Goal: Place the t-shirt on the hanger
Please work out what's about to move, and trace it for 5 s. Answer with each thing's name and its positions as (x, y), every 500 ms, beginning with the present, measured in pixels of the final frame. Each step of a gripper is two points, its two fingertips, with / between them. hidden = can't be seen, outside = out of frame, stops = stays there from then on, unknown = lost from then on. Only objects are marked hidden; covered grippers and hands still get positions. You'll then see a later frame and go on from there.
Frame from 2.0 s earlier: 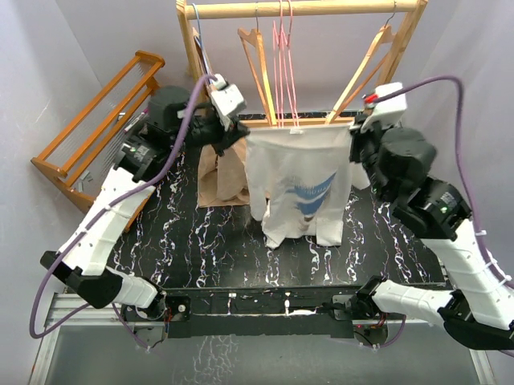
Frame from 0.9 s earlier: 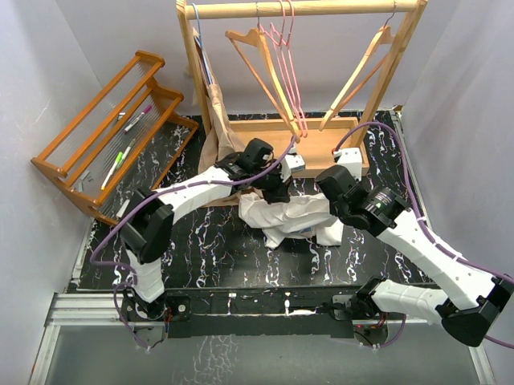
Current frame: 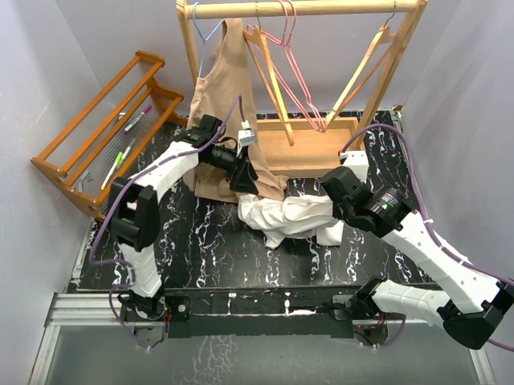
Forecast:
white t-shirt with blue print: (292, 217) (292, 217) (292, 217) (292, 217) (291, 216) (288, 213) (283, 205) (274, 206) (271, 208) stops
robot's left gripper: (258, 180)/(259, 193) (272, 200)/(273, 215) (274, 194)/(276, 210) (276, 207)/(276, 218) (273, 210)/(273, 211) (265, 188)/(265, 189) (257, 174)/(257, 176) (243, 169)/(243, 171) (237, 175)/(238, 177) (238, 166)/(239, 168) (236, 163)/(237, 164)
robot's right gripper: (342, 205)/(345, 205) (342, 206)/(344, 206) (342, 206)/(344, 206) (343, 206)/(345, 206) (343, 207)/(345, 207) (342, 206)/(344, 206) (338, 203)/(341, 203) (325, 196)/(327, 196) (304, 181)/(325, 177) (301, 119)/(325, 112) (252, 97)/(274, 86)

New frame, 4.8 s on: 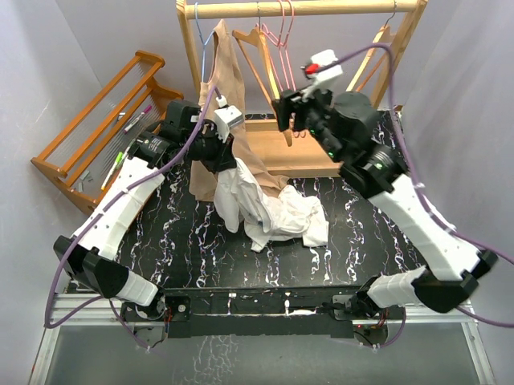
wooden hanger: (264, 79) (263, 80) (263, 80) (265, 79) (264, 78) (267, 73) (278, 77) (301, 113) (323, 161) (330, 188) (330, 194)
robot's left gripper: (237, 164)/(238, 165) (233, 162)/(234, 163) (234, 163)/(235, 164) (235, 163)/(236, 164) (236, 165)/(237, 166) (238, 166)/(239, 167) (239, 165)/(240, 166) (236, 166)/(237, 167) (233, 156)/(235, 157) (231, 146)/(233, 146) (230, 143)/(232, 143)
robot's right gripper: (273, 100)/(297, 90) (251, 82)/(275, 71) (260, 57)/(283, 48) (254, 59)/(275, 49) (258, 61)/(271, 55) (264, 58)/(268, 56) (273, 52)/(277, 50) (298, 94)/(302, 91) (315, 143)/(318, 141) (318, 170)/(321, 167) (318, 177)/(321, 173)

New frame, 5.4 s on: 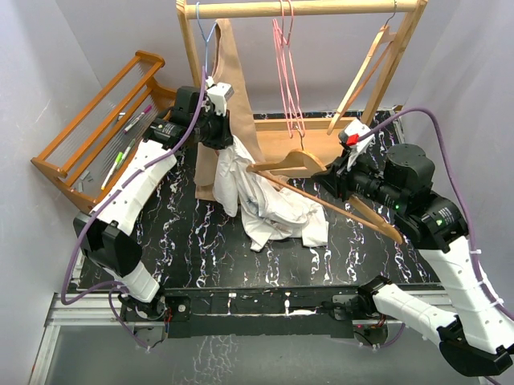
white t-shirt with blue print: (265, 198) (263, 197) (265, 197) (264, 198) (263, 195) (258, 200) (253, 206) (243, 213) (232, 210) (227, 209) (224, 211)
wooden hanger: (324, 190) (328, 183) (323, 188) (324, 188) (318, 192) (310, 193) (301, 194) (277, 191) (275, 188) (273, 183) (272, 181)
robot's left gripper: (232, 141)/(234, 141) (234, 144)/(236, 145) (238, 142)/(239, 143) (236, 150)/(238, 151) (234, 142)/(235, 143) (232, 154)/(233, 155) (223, 159)/(224, 160) (212, 171)/(213, 173) (197, 166)/(198, 167) (189, 161)/(190, 162) (190, 166)/(192, 167)
robot's right gripper: (313, 174)/(316, 171) (320, 165)/(323, 162) (311, 172)/(314, 169) (317, 172)/(321, 169) (310, 176)/(313, 173) (305, 180)/(307, 176) (292, 183)/(294, 179) (275, 181)/(276, 178) (273, 173)/(274, 170) stops

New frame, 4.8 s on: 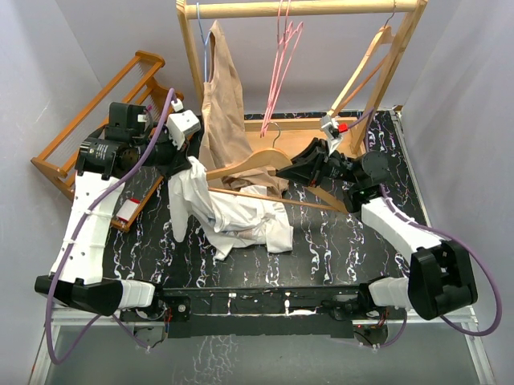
white t-shirt with blue print: (226, 210) (220, 211) (217, 216) (215, 219) (211, 214) (208, 210) (205, 208) (203, 214) stops
wooden hanger: (273, 180) (270, 181) (269, 182) (269, 183) (270, 182) (272, 181) (274, 179) (272, 179) (271, 178) (272, 173) (272, 170)
robot's left gripper: (191, 164)/(192, 165) (191, 164)/(192, 165) (190, 164)/(192, 166) (189, 171)/(190, 172) (198, 161)/(199, 163) (231, 163)/(232, 165) (211, 134)/(212, 136) (190, 162)/(191, 164) (181, 156)/(182, 158) (186, 163)/(187, 164) (181, 159)/(182, 161)
robot's right gripper: (276, 171)/(276, 168) (273, 172)/(272, 169) (273, 170)/(273, 168) (274, 172)/(273, 170) (274, 171)/(273, 168) (274, 171)/(273, 168) (277, 171)/(276, 168) (280, 169)/(280, 166) (278, 171)/(278, 168) (278, 161)/(279, 159) (281, 159)/(281, 157)

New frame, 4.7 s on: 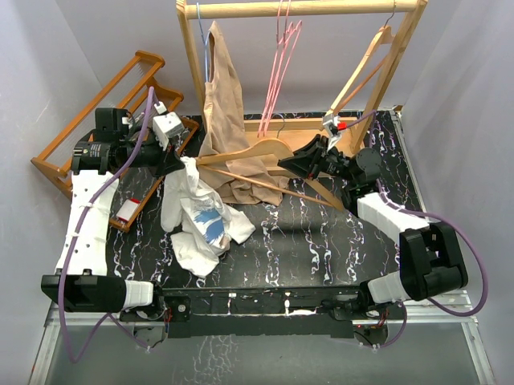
wooden hanger: (273, 169) (272, 171) (271, 171) (271, 171) (271, 170) (271, 167) (271, 169) (271, 170) (268, 173) (261, 181) (259, 184)
robot's left gripper: (184, 164)/(185, 165) (182, 156)/(183, 157) (185, 146)/(186, 147) (184, 155)/(185, 157) (184, 156)/(185, 157) (184, 157)/(185, 158) (185, 149)/(186, 151) (191, 152)/(192, 153) (203, 143)/(204, 145) (220, 148)/(221, 150) (232, 156)/(232, 157)
robot's right gripper: (279, 160)/(279, 157) (280, 162)/(281, 159) (274, 167)/(274, 164) (275, 160)/(276, 157) (276, 159)/(277, 157) (277, 157)/(278, 154) (276, 159)/(276, 157) (275, 162)/(276, 159) (272, 163)/(273, 160) (264, 173)/(265, 170) (264, 173)/(264, 170)

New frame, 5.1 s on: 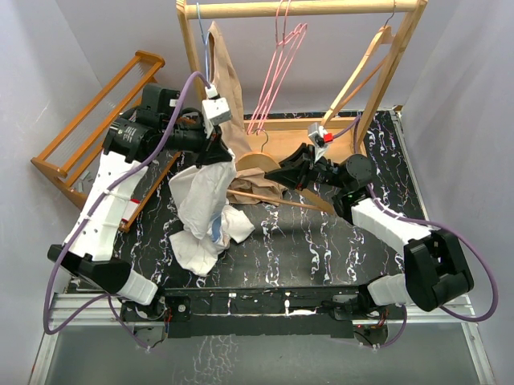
white t-shirt with blue print: (206, 215) (207, 219) (207, 222) (205, 221) (205, 218) (206, 212) (205, 200) (206, 199) (206, 189) (206, 183) (205, 179)
wooden hanger: (259, 184) (261, 188) (264, 194) (267, 190) (266, 181) (266, 167) (268, 144) (268, 146) (269, 144) stops
robot's left gripper: (233, 157)/(234, 159) (233, 161)/(234, 163) (208, 175)/(209, 177) (199, 170)/(199, 172) (205, 154)/(206, 156) (209, 148)/(210, 149) (210, 126)/(211, 127) (214, 123)/(215, 124) (218, 104)/(219, 105) (211, 112)/(212, 114) (217, 108)/(218, 109)
robot's right gripper: (264, 173)/(265, 170) (266, 177)/(266, 174) (271, 187)/(271, 183) (274, 182)/(274, 179) (272, 172)/(272, 169) (269, 149)/(270, 147) (268, 129)/(269, 127) (269, 133)/(270, 131) (270, 129)/(271, 128) (277, 122)/(277, 121) (276, 132)/(276, 130)

